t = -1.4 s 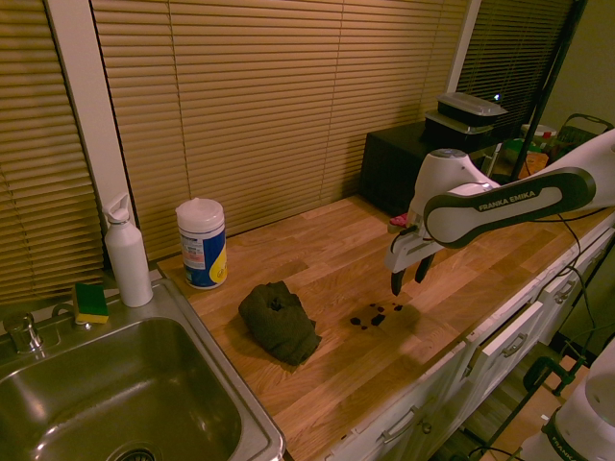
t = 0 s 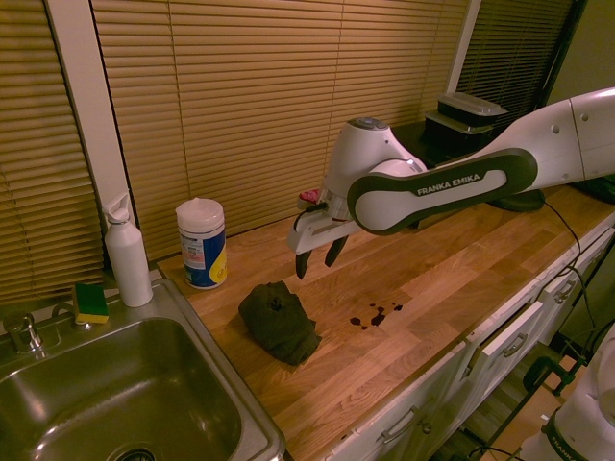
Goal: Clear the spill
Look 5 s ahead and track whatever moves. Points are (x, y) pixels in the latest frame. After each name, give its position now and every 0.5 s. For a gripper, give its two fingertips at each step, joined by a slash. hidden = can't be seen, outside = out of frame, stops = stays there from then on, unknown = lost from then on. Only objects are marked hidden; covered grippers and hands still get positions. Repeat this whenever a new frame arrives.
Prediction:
dark green cloth: (279, 323) (279, 323) (279, 323) (279, 323) (281, 324) (287, 324) (307, 322) (337, 319) (367, 310) (399, 295) (405, 290)
gripper: (327, 262)/(301, 273) (300, 281)/(270, 293) (284, 305)/(253, 320) (278, 307)/(248, 322) (281, 307)/(254, 320) (279, 310)/(263, 317) (303, 306)/(298, 308) (335, 306)/(331, 308) (371, 293)/(367, 294) (404, 278)/(400, 279) (396, 275)/(392, 277)

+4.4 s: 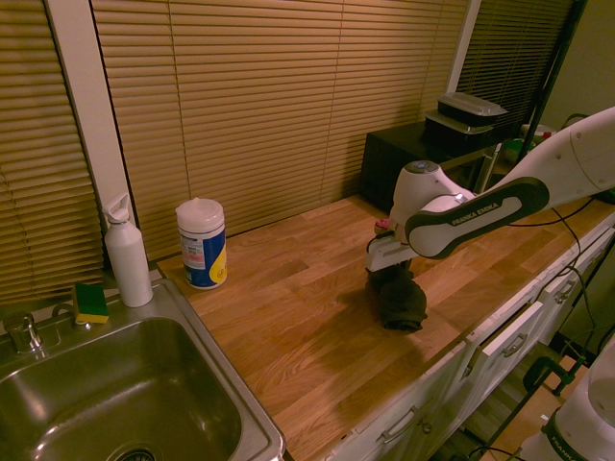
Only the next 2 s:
dark green cloth: (398, 296) (403, 291) (367, 305) (318, 323) (282, 325)
gripper: (398, 281)/(394, 283) (402, 274)/(399, 275) (357, 285)/(353, 287) (308, 303)/(304, 306) (268, 307)/(263, 309)

